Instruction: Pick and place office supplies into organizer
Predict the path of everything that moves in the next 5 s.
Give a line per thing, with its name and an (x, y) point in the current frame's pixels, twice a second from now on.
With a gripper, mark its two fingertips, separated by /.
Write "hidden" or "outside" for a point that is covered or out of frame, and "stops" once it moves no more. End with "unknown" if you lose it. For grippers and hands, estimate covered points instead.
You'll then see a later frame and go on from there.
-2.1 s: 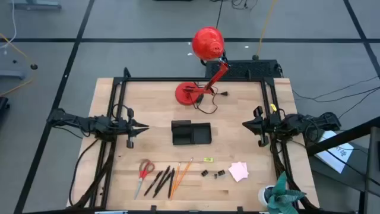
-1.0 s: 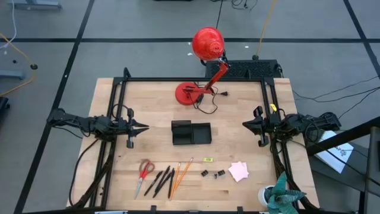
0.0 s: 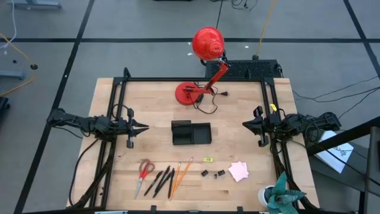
robot's right gripper: (242, 125)/(241, 125) (242, 125)/(241, 125) (242, 125)/(241, 125) (242, 125)/(241, 125) (242, 125)/(241, 125) (242, 125)/(241, 125) (242, 125)/(241, 125) (243, 124)/(243, 123) (240, 130)/(240, 126) (228, 148)/(227, 140) (214, 150)/(215, 141)

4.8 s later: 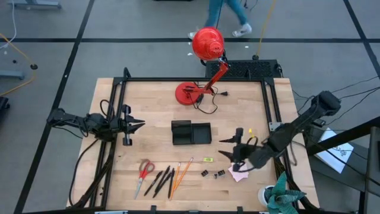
yellow-green eraser: (208, 159) (208, 159) (208, 159) (208, 159) (208, 159) (208, 159) (207, 159) (200, 154) (192, 144) (187, 141) (184, 140)
robot's right gripper: (218, 150)/(219, 141) (207, 153)/(209, 144) (206, 163)/(206, 153) (207, 163)/(207, 154) (207, 163)/(207, 155) (206, 162)/(206, 157) (204, 161)/(204, 158) (198, 154)/(198, 152) (188, 144)/(189, 142) (183, 137)/(184, 135) (178, 140)/(178, 138)

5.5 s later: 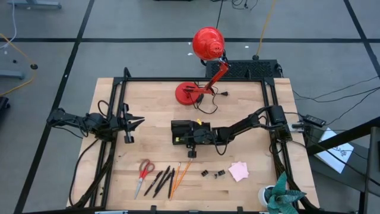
black binder clip: (221, 173) (221, 173) (221, 173) hidden (221, 173) (221, 173) (221, 173) (221, 175) (218, 171) (207, 164) (190, 153)
robot's right gripper: (178, 140)/(179, 137) (178, 140)/(179, 136) (190, 144)/(189, 139) (210, 166)/(209, 161) (221, 176)/(220, 170) (223, 176)/(222, 171) (221, 178)/(220, 172) (220, 176)/(219, 175) (217, 172)/(217, 172) (207, 162)/(207, 162) (187, 153)/(187, 153)

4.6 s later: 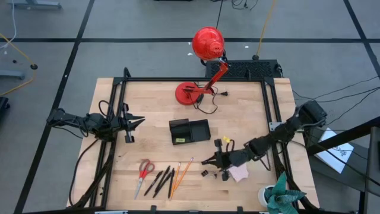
black binder clip: (204, 162) (186, 151) (182, 141) (182, 138) hidden hidden hidden hidden hidden hidden hidden
robot's right gripper: (203, 161)/(203, 161) (183, 150)/(183, 150) (181, 136)/(181, 136) (182, 135)/(182, 135) (184, 134)/(184, 133) (185, 137)/(185, 136) (198, 131)/(198, 131) (204, 134)/(204, 134) (204, 139)/(204, 139) (197, 135)/(197, 135) (203, 159)/(203, 158)

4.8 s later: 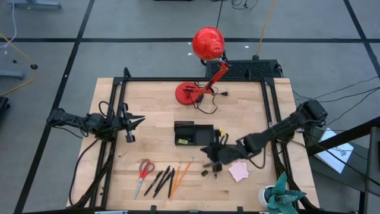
black binder clip: (205, 173) (205, 173) (205, 173) (205, 173) (205, 173) (201, 166) (194, 152) (189, 142) (187, 139) stops
robot's right gripper: (200, 149)/(200, 149) (204, 169)/(203, 166) (207, 177)/(205, 171) (206, 178)/(204, 172) (204, 175)/(204, 174) (199, 165)/(199, 165) (192, 149)/(192, 149) (184, 139)/(184, 139) (185, 138)/(185, 138) (185, 135)/(185, 135) (186, 135)/(186, 135)

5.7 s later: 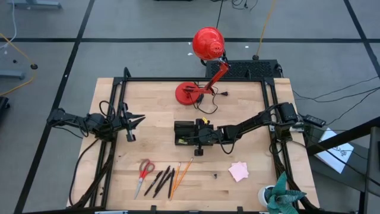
pink sticky notes: (239, 171) (239, 171) (239, 171) hidden (239, 171) (239, 169) (238, 165) (239, 165) (234, 161) (228, 157) (222, 152)
robot's right gripper: (185, 137)/(185, 135) (185, 145)/(185, 141) (204, 163)/(203, 159) (224, 180)/(222, 169) (237, 187)/(236, 176) (243, 181)/(242, 171) (241, 172)/(241, 163) (242, 168)/(242, 162) (241, 164)/(241, 164) (235, 162)/(235, 162) (227, 156)/(227, 156)

